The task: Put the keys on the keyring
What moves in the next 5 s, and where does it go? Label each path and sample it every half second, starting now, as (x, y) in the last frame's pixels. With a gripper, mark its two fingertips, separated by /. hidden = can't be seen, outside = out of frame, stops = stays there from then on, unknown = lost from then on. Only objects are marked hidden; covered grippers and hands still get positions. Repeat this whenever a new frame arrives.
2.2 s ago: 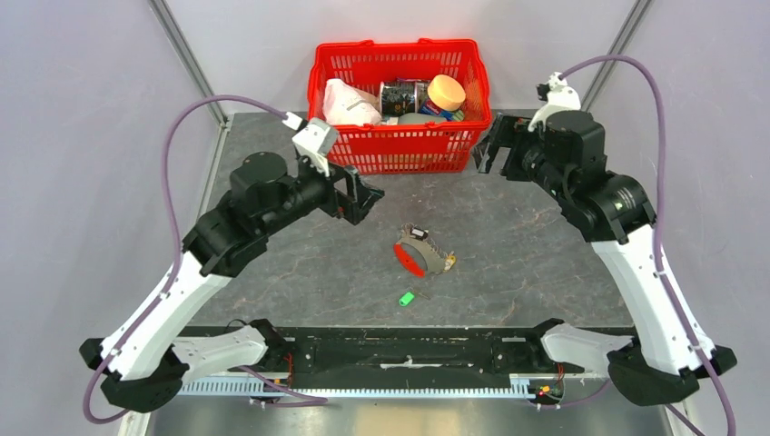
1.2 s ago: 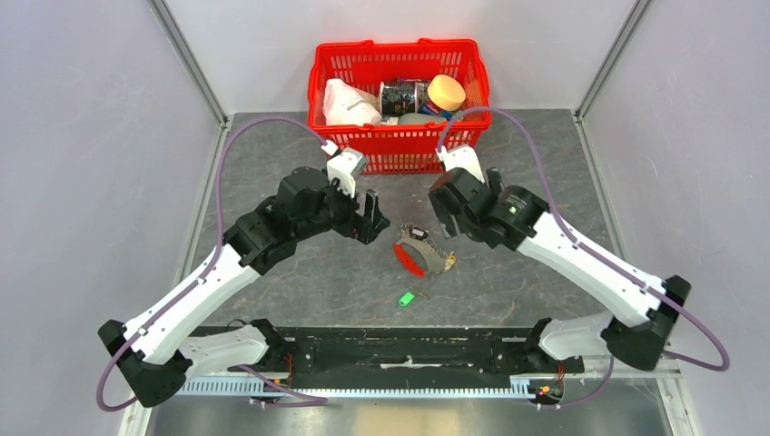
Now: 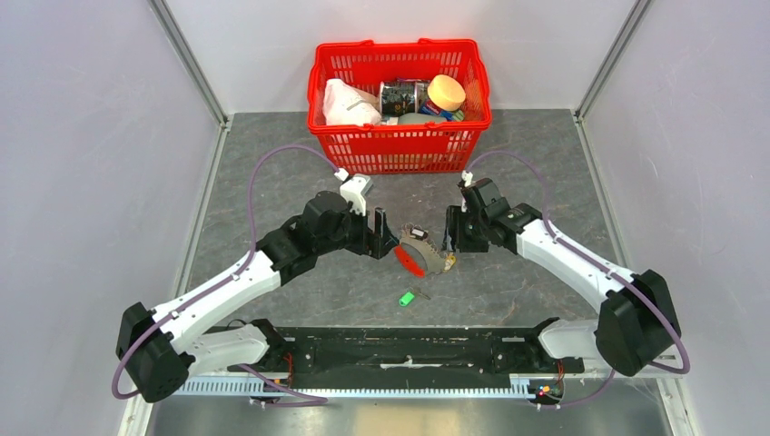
robot's right gripper: (443, 249)/(460, 250) (445, 257)/(455, 258) (448, 254)/(454, 255) (445, 255)/(450, 256) (446, 260)/(449, 260) (446, 256)/(446, 256) (447, 255)/(450, 255) (446, 255)/(452, 255) (439, 272)/(445, 272) (436, 269)/(444, 268) (438, 266)/(447, 265)

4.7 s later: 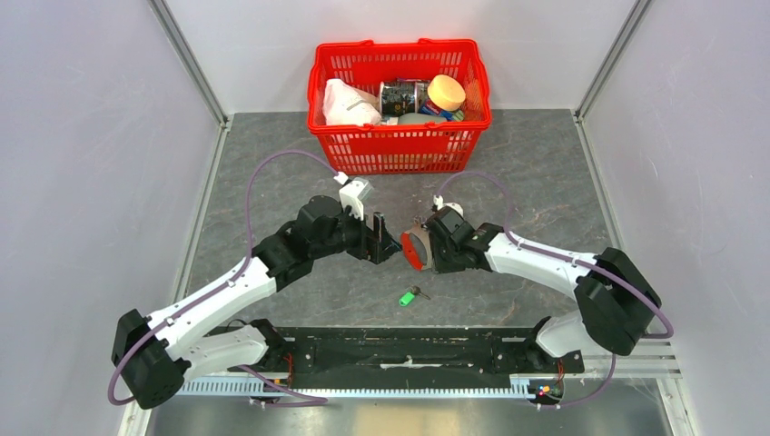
keyring with red handle: (420, 248) (420, 248) (419, 248) (419, 248) (419, 248) (419, 248) (419, 247) (421, 252) (414, 264) (410, 268) (406, 287)
robot's left gripper: (379, 236)/(401, 246) (379, 238)/(400, 247) (379, 238)/(400, 248) (379, 238)/(400, 247) (379, 238)/(400, 248) (379, 238)/(400, 248) (379, 239)/(400, 248) (381, 238)/(401, 248) (386, 232)/(402, 244) (385, 235)/(394, 254) (386, 244)/(382, 274)
robot's right gripper: (435, 268)/(444, 267) (438, 265)/(446, 264) (435, 263)/(441, 262) (437, 262)/(440, 262) (438, 262)/(440, 262) (439, 265)/(440, 265) (440, 265)/(440, 265) (436, 254)/(436, 254) (425, 255)/(425, 255) (409, 250)/(409, 250) (403, 266)/(403, 266)

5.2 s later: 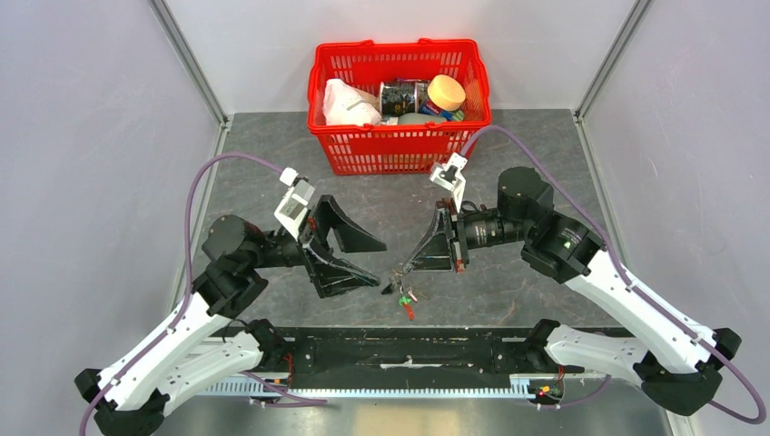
keyring with red handle: (404, 294) (397, 293) (394, 288) (391, 287) (399, 291) (395, 293) (397, 293) (394, 297) (382, 311) stops
robot's left gripper: (386, 247)/(380, 278) (391, 248)/(384, 274) (390, 256)/(383, 273) (390, 261)/(386, 271) (390, 264)/(390, 266) (392, 264)/(392, 264) (391, 266)/(391, 266) (388, 270)/(388, 270) (376, 281)/(376, 281) stops
robot's right gripper: (403, 267)/(403, 267) (403, 261)/(403, 261) (395, 258)/(395, 258) (394, 257)/(394, 257) (394, 260)/(394, 260) (393, 263)/(393, 263) (395, 267)/(393, 262) (403, 270)/(400, 258) (408, 266)/(414, 256) (414, 277)/(424, 272) (406, 284)/(417, 280)

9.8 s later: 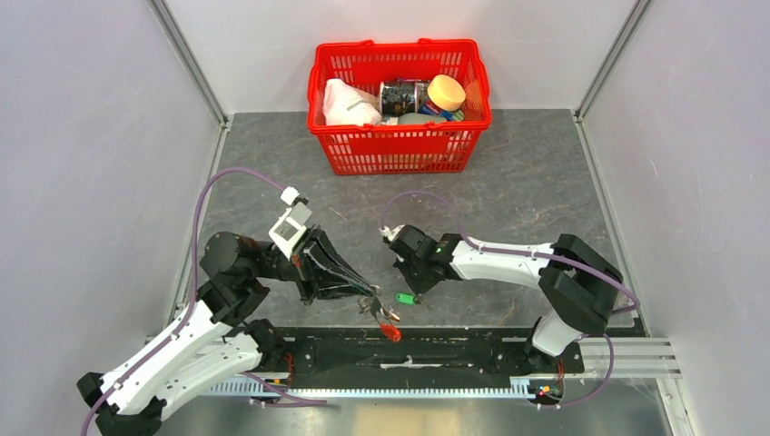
key with green tag: (409, 299) (409, 299) (409, 299) (409, 299) (409, 299) (408, 299) (408, 299) (423, 307) hidden (419, 301) hidden
robot's right gripper: (417, 289)/(417, 289) (414, 283)/(419, 280) (405, 297)/(417, 289) (406, 297)/(420, 290) (406, 297)/(418, 290) (407, 297)/(417, 292) (411, 297)/(414, 296) (421, 297)/(421, 297) (421, 285)/(422, 284) (406, 281)/(424, 271) (410, 298)/(427, 293)

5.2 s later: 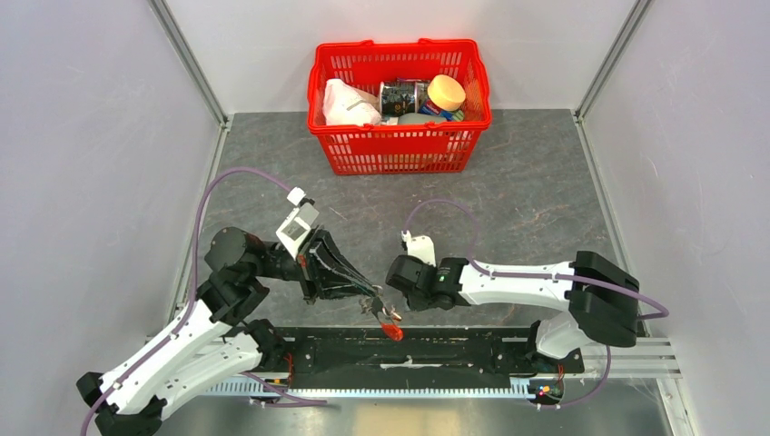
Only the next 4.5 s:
key with green tag: hidden hidden hidden hidden (411, 302) hidden (425, 286) (412, 290) (404, 285) (402, 286)
robot's right gripper: (410, 301)/(426, 298) (418, 301)/(429, 300) (416, 298)/(425, 297) (416, 297)/(420, 296) (420, 295)/(420, 295) (430, 280)/(430, 280) (430, 283)/(430, 283) (412, 285)/(412, 285) (407, 278)/(407, 278) (405, 280)/(405, 280)

